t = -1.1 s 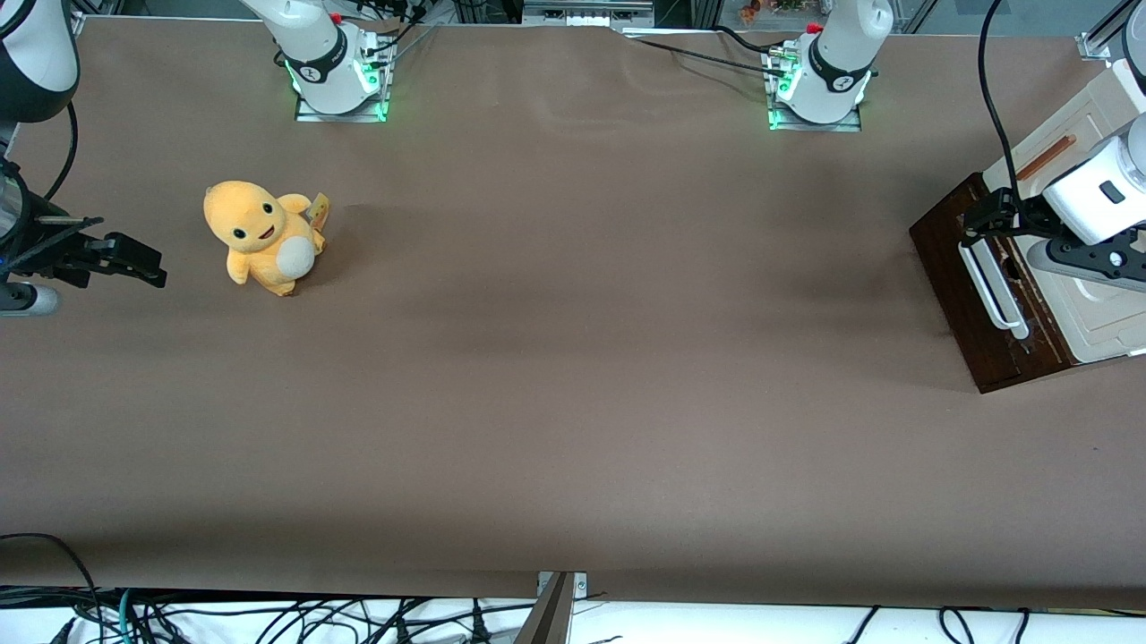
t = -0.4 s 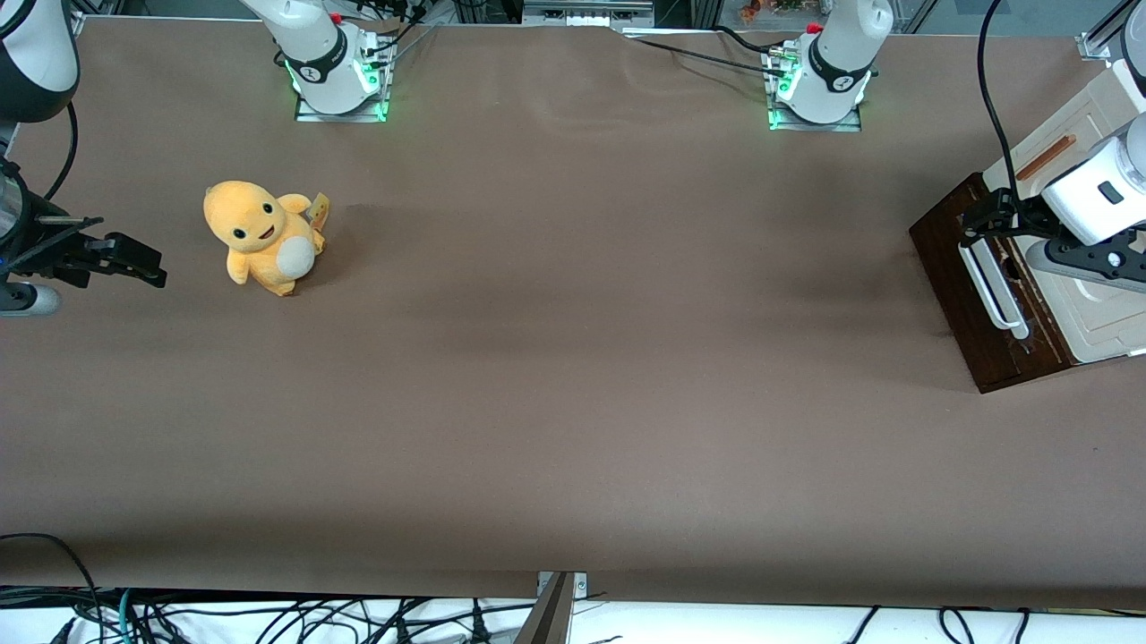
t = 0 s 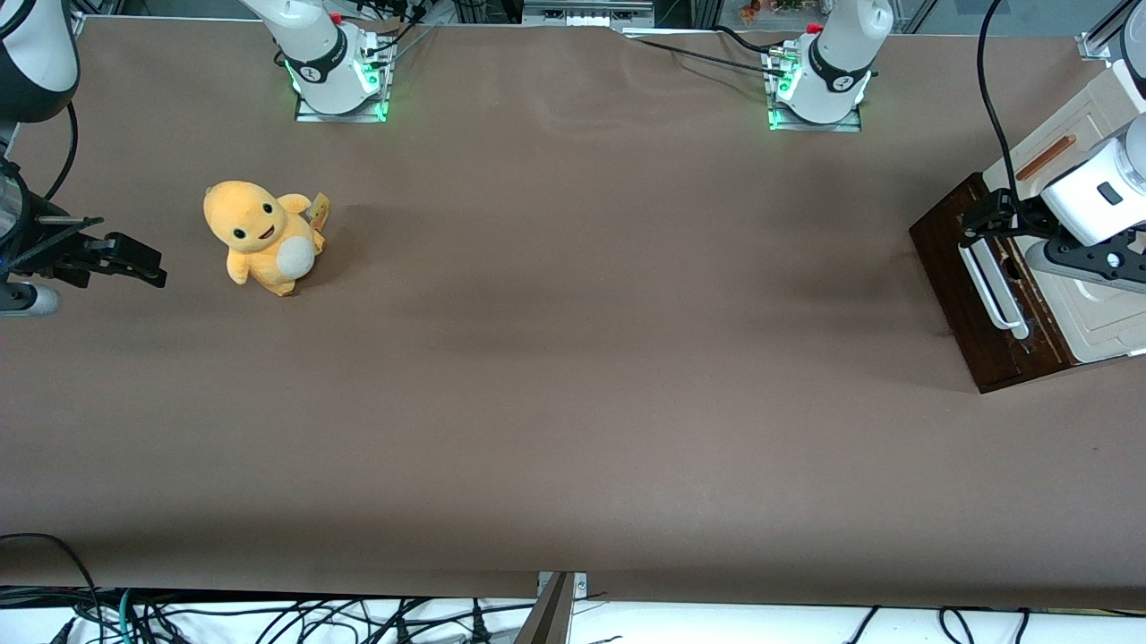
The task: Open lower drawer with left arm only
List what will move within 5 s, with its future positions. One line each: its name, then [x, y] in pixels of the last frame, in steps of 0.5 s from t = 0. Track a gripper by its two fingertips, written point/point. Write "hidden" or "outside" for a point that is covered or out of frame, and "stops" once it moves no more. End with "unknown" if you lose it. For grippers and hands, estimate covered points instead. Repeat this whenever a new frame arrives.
gripper: [966, 241]/[1038, 257] [965, 241]/[1037, 257] [959, 242]/[1031, 256] [935, 252]/[1003, 261] [907, 280]/[971, 283] [906, 303]/[966, 293] [943, 309]/[996, 295] [963, 303]/[1007, 292] [990, 293]/[1002, 290] [984, 294]/[996, 292] [957, 301]/[969, 299]

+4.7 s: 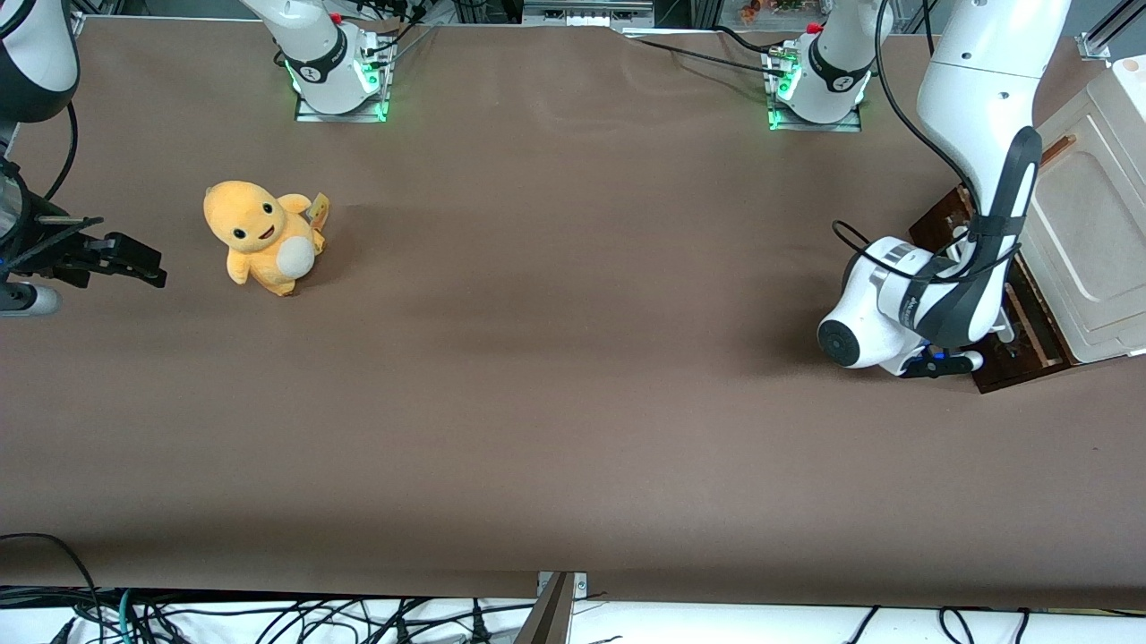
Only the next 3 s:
dark wooden drawer with white handle: [1022, 284] [1008, 285] [994, 286] stops
gripper: [975, 297]/[987, 294] [944, 302]/[955, 300] [923, 308]/[957, 303] [877, 334]/[934, 321] [889, 337]/[952, 326] [958, 293]/[1028, 300] [959, 264]/[1030, 274]

